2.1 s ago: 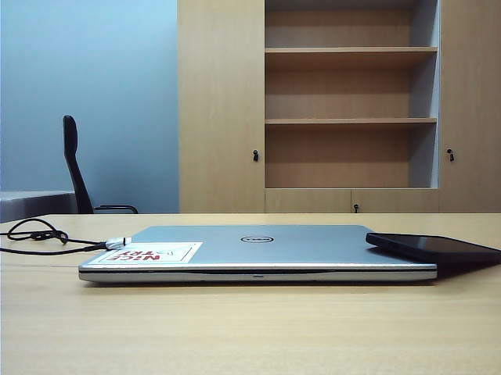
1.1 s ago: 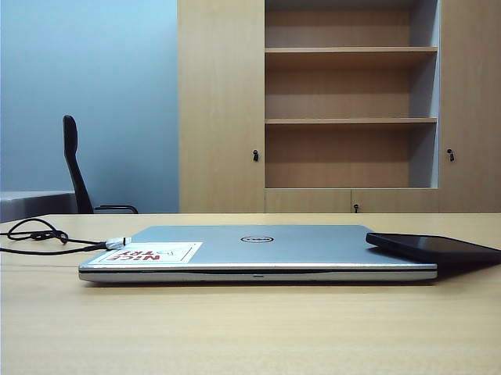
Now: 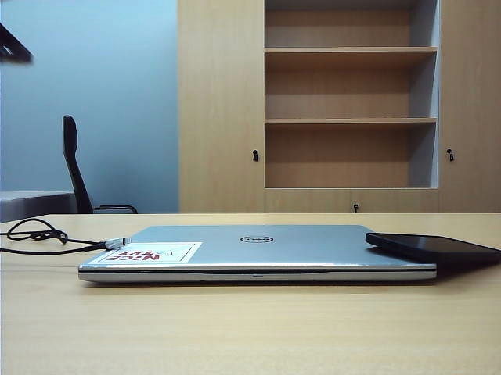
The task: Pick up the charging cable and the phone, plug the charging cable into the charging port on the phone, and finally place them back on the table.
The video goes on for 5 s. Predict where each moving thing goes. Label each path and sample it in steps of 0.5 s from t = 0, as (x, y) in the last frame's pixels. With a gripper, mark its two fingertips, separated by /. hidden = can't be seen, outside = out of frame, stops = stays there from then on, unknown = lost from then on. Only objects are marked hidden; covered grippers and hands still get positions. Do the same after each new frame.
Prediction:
black charging cable: (56, 239) (56, 239) (56, 239) (56, 239) (56, 239) (57, 239) (58, 240) (58, 241) (59, 244) (54, 229) (62, 218)
robot's left gripper: (31, 62)/(33, 62) (54, 156)/(55, 157) (54, 185)/(70, 201) (54, 181)/(70, 210) (62, 206)/(77, 236) (82, 227)/(95, 259) (89, 229)/(103, 261) (91, 233)/(105, 265) (99, 252)/(100, 255) (102, 211)/(104, 212) (120, 169)/(122, 169)

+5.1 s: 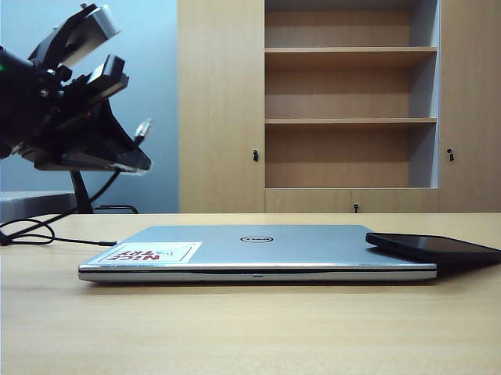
black charging cable: (64, 215) (72, 234) (72, 241) stops
black smartphone: (434, 248) (434, 248) (434, 248) (434, 248) (434, 248) (434, 248) (431, 247) (423, 245) (421, 245) stops
robot's left gripper: (145, 167)/(148, 166) (159, 193)/(161, 193) (152, 213)/(154, 212) stops
robot's right gripper: outside outside outside (492, 155)/outside (465, 181)/outside (448, 205)/outside (429, 217)/(482, 275) (417, 224)/(460, 277) (423, 221)/(465, 274) (424, 220)/(465, 273) (412, 220)/(452, 274)

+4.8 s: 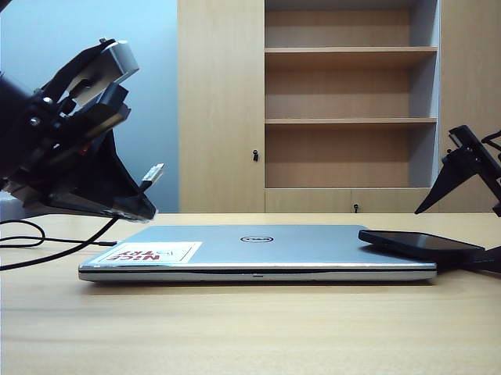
black charging cable: (72, 243) (72, 243) (72, 243) (72, 243) (72, 243) (74, 252) (82, 259) (86, 274) (86, 278) (87, 276) (89, 288)
black smartphone: (421, 245) (416, 243) (412, 241) (405, 231) (398, 214) (443, 204) (484, 210) (496, 234) (491, 247) (488, 246) (411, 162)
robot's left gripper: (151, 215)/(153, 214) (151, 215)/(153, 214) (151, 215)/(153, 214) (151, 215)/(153, 214) (151, 215)/(153, 214) (142, 232)/(145, 231) (163, 246)/(166, 246) (166, 268)/(168, 269) (165, 275)/(167, 275) (167, 271)/(170, 271) (170, 283)/(173, 284)
robot's right gripper: (423, 219)/(464, 273) (415, 221)/(456, 274) (431, 235)/(453, 262) (433, 228)/(437, 233) (427, 213)/(431, 218) (452, 162)/(459, 166) (497, 163)/outside outside outside outside (412, 166)/(417, 169)

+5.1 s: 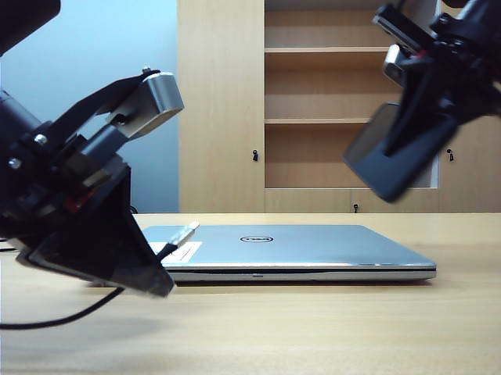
black charging cable: (89, 290) (92, 302) (93, 305) (97, 303) (104, 295) (104, 295) (104, 295) (104, 295) (109, 283) (110, 279) (110, 278)
black smartphone: (400, 150) (355, 157) (288, 166) (256, 173) (238, 187) (231, 188) (229, 192) (223, 194) (224, 190) (233, 189) (235, 189)
robot's left gripper: (169, 290)/(171, 290) (176, 307)/(179, 307) (176, 308)/(179, 306) (188, 310)/(192, 308) (205, 283)/(209, 281) (205, 283)/(209, 281) (205, 284)/(209, 281) (205, 284)/(209, 281) (216, 265)/(220, 263) stops
robot's right gripper: (392, 157)/(397, 160) (341, 161)/(345, 165) (283, 165)/(287, 170) (250, 165)/(253, 170) (241, 181)/(244, 186) (233, 179)/(236, 185) (234, 184)/(237, 189) (225, 184)/(228, 190) (225, 182)/(228, 187) (243, 181)/(246, 186) (238, 180)/(241, 185)

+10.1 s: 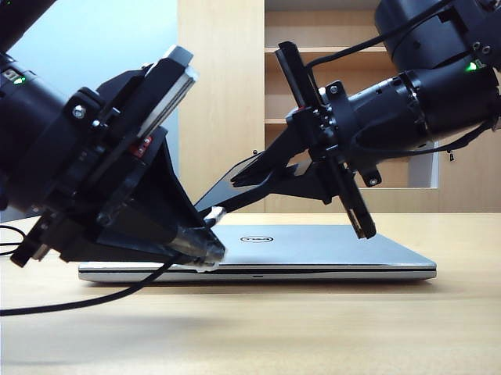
black charging cable: (111, 278) (111, 279) (112, 287) (121, 285) (165, 282) (206, 288) (219, 296) (217, 298) stops
black smartphone: (233, 187) (229, 187) (232, 188) (253, 193) (346, 192) (447, 182) (460, 212) (456, 241) (458, 255) stops
robot's left gripper: (220, 258)/(224, 256) (221, 257)/(225, 255) (214, 256)/(241, 235) (209, 250)/(260, 208) (216, 155)/(218, 153) (162, 178)/(164, 177) (162, 178)/(164, 177) (162, 178)/(164, 177) (163, 172)/(165, 171) (135, 118)/(137, 117) (96, 148)/(98, 147)
robot's right gripper: (234, 181)/(236, 186) (229, 181)/(231, 187) (225, 183)/(228, 189) (254, 184)/(257, 190) (353, 190)/(355, 194) (442, 186)/(446, 190) (456, 220)/(460, 223) (448, 234)/(472, 252) (486, 191)/(493, 194) (461, 56)/(462, 57) (467, 47)/(468, 47)

